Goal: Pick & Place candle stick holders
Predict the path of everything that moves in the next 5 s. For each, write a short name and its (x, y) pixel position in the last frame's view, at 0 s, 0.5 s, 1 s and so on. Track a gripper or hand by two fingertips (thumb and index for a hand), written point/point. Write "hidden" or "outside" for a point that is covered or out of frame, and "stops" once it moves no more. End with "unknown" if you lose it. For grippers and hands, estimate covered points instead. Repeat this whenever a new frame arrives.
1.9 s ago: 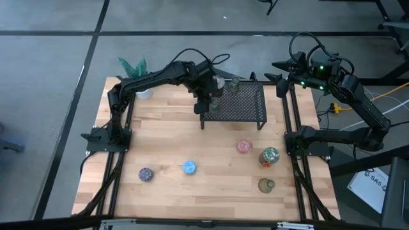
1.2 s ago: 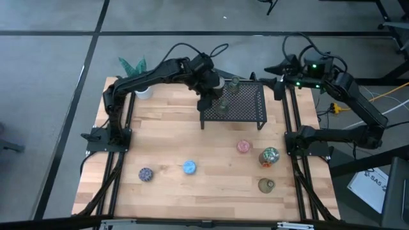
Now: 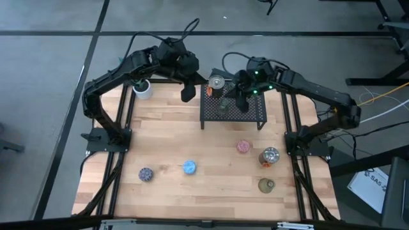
green glass candlestick holder: (222, 107) (222, 107) (222, 107) (222, 107) (222, 107) (223, 107) (226, 106) (229, 104) stops
robot's left gripper: (206, 82)/(206, 82) (206, 81)/(206, 81) (206, 80)/(206, 80) (207, 94)/(207, 94) (215, 106)/(215, 106) (221, 110)/(221, 110) (228, 104)/(228, 104) (228, 95)/(228, 95) (220, 81)/(220, 81) (217, 77)/(217, 77) (211, 76)/(211, 76)
robot's right gripper: (225, 96)/(225, 96) (224, 102)/(224, 102) (225, 100)/(225, 100) (229, 95)/(229, 95) (234, 89)/(234, 89) (234, 89)/(234, 89) (234, 89)/(234, 89) (236, 91)/(236, 91) (233, 98)/(233, 98) (228, 101)/(228, 101) (232, 97)/(232, 97)

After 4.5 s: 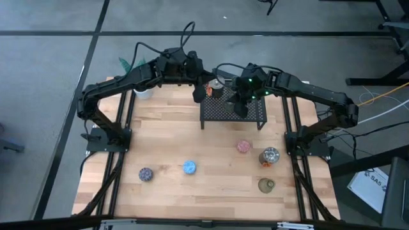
robot's left gripper: (217, 77)/(217, 77) (211, 76)/(211, 76) (173, 61)/(173, 61) (158, 66)/(158, 66) (147, 67)/(147, 67) (138, 70)/(138, 70) (139, 70)/(139, 70) (143, 70)/(143, 70) (170, 73)/(170, 74) (197, 84)/(197, 85) (206, 85)/(207, 88)
robot's right gripper: (228, 101)/(228, 101) (232, 97)/(232, 97) (251, 77)/(251, 77) (260, 78)/(260, 78) (267, 79)/(267, 78) (267, 77)/(267, 77) (264, 77)/(264, 77) (264, 78)/(264, 78) (258, 83)/(258, 83) (246, 86)/(246, 86) (241, 89)/(241, 89)

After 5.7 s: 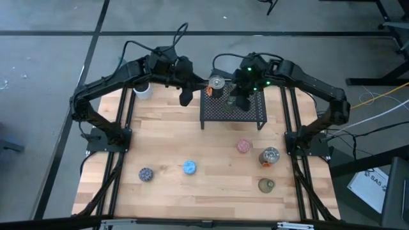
green glass candlestick holder: (230, 103) (230, 103) (230, 103) (230, 102) (231, 101) (232, 99) (233, 97) stops
robot's left gripper: (205, 82)/(206, 87) (203, 81)/(203, 84) (203, 82)/(203, 84) (203, 82)/(203, 84) (203, 82)/(203, 84) (203, 83)/(203, 85) (203, 83)/(203, 85) (203, 83)/(203, 85) (200, 82)/(200, 83) (198, 80)/(198, 82) (199, 93)/(199, 95)
robot's right gripper: (230, 95)/(231, 95) (225, 99)/(225, 99) (224, 101)/(224, 101) (228, 100)/(228, 100) (230, 98)/(230, 98) (232, 96)/(232, 96) (235, 92)/(235, 92) (233, 87)/(233, 87) (240, 86)/(240, 86) (243, 92)/(243, 92) (251, 98)/(251, 98)

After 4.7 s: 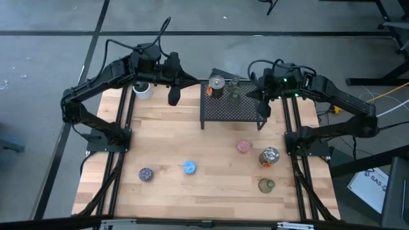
robot's left gripper: (198, 82)/(198, 83) (199, 103)/(199, 105) (198, 127)/(198, 128) (181, 142)/(180, 146) (181, 141)/(179, 150) (182, 137)/(180, 149) (171, 144)/(168, 158) (161, 156)/(157, 170) (150, 166)/(145, 180) (145, 167)/(140, 183) (148, 168)/(144, 183)
robot's right gripper: (247, 95)/(247, 95) (252, 98)/(252, 98) (250, 101)/(250, 101) (250, 100)/(250, 100) (249, 103)/(249, 103) (250, 106)/(250, 106) stops

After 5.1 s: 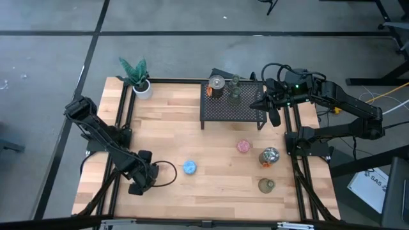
purple glass candle holder: hidden hidden hidden hidden hidden hidden (174, 135) (187, 124) hidden (208, 107) (209, 109)
robot's left gripper: (148, 168)/(145, 184) (147, 167)/(144, 182) (149, 170)/(145, 185) (148, 171)/(145, 184) (148, 172)/(145, 185) (162, 159)/(160, 171) (174, 135)/(173, 147) (188, 118)/(189, 130) (201, 104)/(204, 116) (207, 103)/(210, 114) (209, 102)/(212, 113)

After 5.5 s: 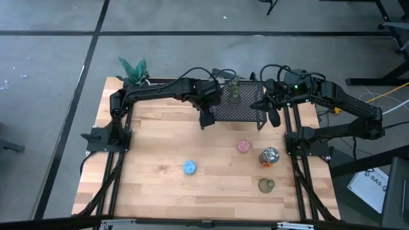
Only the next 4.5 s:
purple glass candle holder: (211, 111) (212, 111) (212, 111) (213, 111) (213, 111) (213, 111) (213, 111) (214, 111) (217, 110) (220, 109)
hand on the right: outside outside outside outside (31, 170)/(28, 180) (102, 72)/(104, 79) outside outside outside outside
robot's left gripper: (210, 105)/(212, 117) (211, 105)/(214, 117) (212, 105)/(215, 117) (214, 102)/(216, 115) (206, 100)/(208, 112) (201, 103)/(202, 108) (197, 102)/(197, 103) (197, 111)/(197, 111) (207, 115)/(207, 115) (215, 114)/(215, 115)

